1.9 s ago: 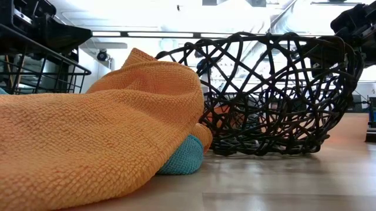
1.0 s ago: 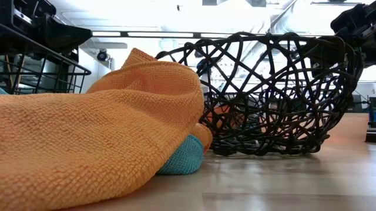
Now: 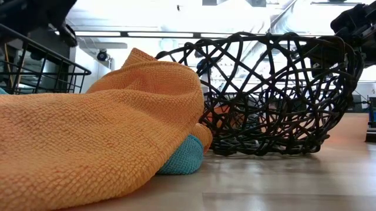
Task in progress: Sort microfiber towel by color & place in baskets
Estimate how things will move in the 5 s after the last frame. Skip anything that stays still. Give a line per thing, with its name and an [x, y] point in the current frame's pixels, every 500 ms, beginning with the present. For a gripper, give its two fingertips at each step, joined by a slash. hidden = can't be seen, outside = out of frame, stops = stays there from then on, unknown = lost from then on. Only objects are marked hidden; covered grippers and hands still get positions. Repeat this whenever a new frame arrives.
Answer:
teal towel: hidden hidden hidden hidden hidden [97, 89] [112, 62] [105, 25] [42, 60] [13, 91] hidden
robot's left gripper: outside [108, 48]/[109, 46] [58, 93]/[72, 99] [59, 123]/[76, 125] [88, 108]/[89, 108] [104, 55]/[104, 55] [123, 28]/[123, 28] outside outside outside outside

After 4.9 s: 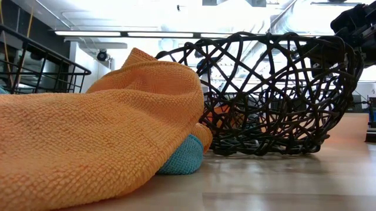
orange towel: [94, 135] [94, 135] [94, 135] [94, 135] [94, 135] [94, 135] [94, 135] [94, 136] [95, 136] [95, 137] [87, 98]
black woven basket: [260, 94] [260, 94] [260, 94] [263, 94] [275, 96] stops
robot's left gripper: outside [105, 64]/[81, 31] [94, 88]/[68, 63] [137, 96]/[120, 83] [111, 82]/[87, 67] [69, 107]/[49, 87] [68, 109]/[46, 87] [88, 108]/[70, 96] [105, 105]/[94, 101] [144, 94]/[123, 86] [118, 49]/[116, 48]

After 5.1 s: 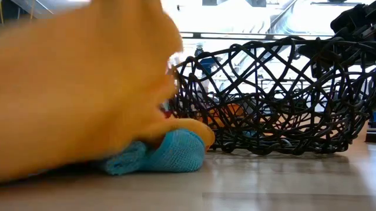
orange towel: [85, 88] [209, 11] [269, 55] [268, 94] [261, 108] [261, 109] [263, 111] [267, 114] stops
robot's left gripper: outside outside outside [222, 45]/[224, 40] [197, 26]/[198, 4] outside outside outside outside outside outside
robot's right gripper: [301, 63]/[301, 63] [301, 63]/[301, 63] [301, 63]/[301, 63] [301, 63]/[301, 63] [301, 63]/[301, 63] [301, 63]/[301, 63] outside outside outside outside outside

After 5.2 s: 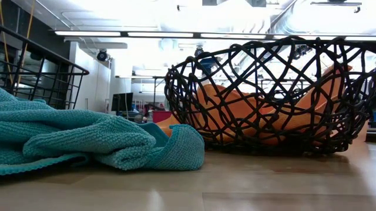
orange towel: hidden [355, 19] [296, 45] [271, 77] [293, 81] stops
teal towel: [91, 139] [91, 139] [91, 139] [91, 139] [91, 139] [91, 139] [91, 139] [100, 87] [69, 12] [3, 22] [8, 52]
robot's left gripper: outside outside outside outside outside [92, 46]/[73, 12] [95, 139]/[79, 135] [121, 24]/[121, 22] outside outside outside
robot's right gripper: outside outside [279, 5]/[279, 5] [255, 53]/[257, 62] [288, 20]/[283, 44] [307, 33]/[299, 50] [307, 35]/[297, 51] [300, 38]/[293, 51] [275, 30]/[273, 45] [272, 32]/[270, 44] [287, 16]/[284, 35]

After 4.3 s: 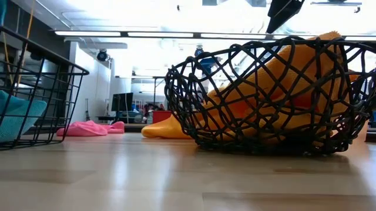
teal towel: [1, 11] [6, 40] [11, 70] [15, 100] stops
teal towel: hidden hidden hidden hidden hidden hidden hidden [216, 30] [206, 36] [216, 35] [183, 33]
robot's left gripper: outside outside outside [138, 6]/outside [160, 27]/[161, 7] [159, 10]/outside outside outside outside outside outside
robot's right gripper: [272, 32]/[271, 44] [284, 24]/[279, 41] [278, 14]/[280, 33] [235, 57]/[252, 67] [228, 112]/[242, 116] [231, 128]/[234, 129] [240, 69]/[240, 69] outside outside outside outside

